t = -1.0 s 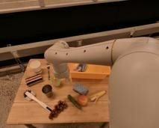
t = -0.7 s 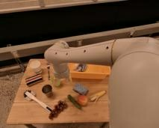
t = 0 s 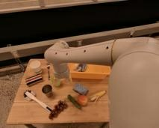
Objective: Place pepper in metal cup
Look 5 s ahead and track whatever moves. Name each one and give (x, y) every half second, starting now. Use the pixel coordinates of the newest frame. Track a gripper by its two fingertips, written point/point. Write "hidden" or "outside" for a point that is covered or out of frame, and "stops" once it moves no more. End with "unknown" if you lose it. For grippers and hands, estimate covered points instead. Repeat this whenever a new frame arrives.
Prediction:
robot's right gripper: (56, 84)/(71, 83) (56, 84)/(71, 83) (56, 84)/(71, 83) (56, 84)/(71, 83) (56, 86)/(71, 84) (59, 95)/(74, 92) (60, 97)/(74, 93) (63, 98)/(76, 95) (65, 98)/(78, 94) (65, 100)/(77, 95) (69, 99)/(74, 97)

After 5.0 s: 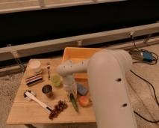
green pepper: (74, 103) (74, 100) (67, 94) (60, 89) (54, 85) (51, 84) (48, 85) (46, 86) (49, 88) (47, 88) (47, 87)
robot's right gripper: (69, 99)/(74, 97) (70, 96)/(73, 95) (66, 91)/(69, 90) (57, 86)/(60, 85) (51, 82)/(54, 81) (48, 82)/(51, 80) (44, 82)/(47, 81) (38, 85)/(47, 80) (38, 89)/(53, 80) (37, 88)/(53, 80) (36, 87)/(52, 78)

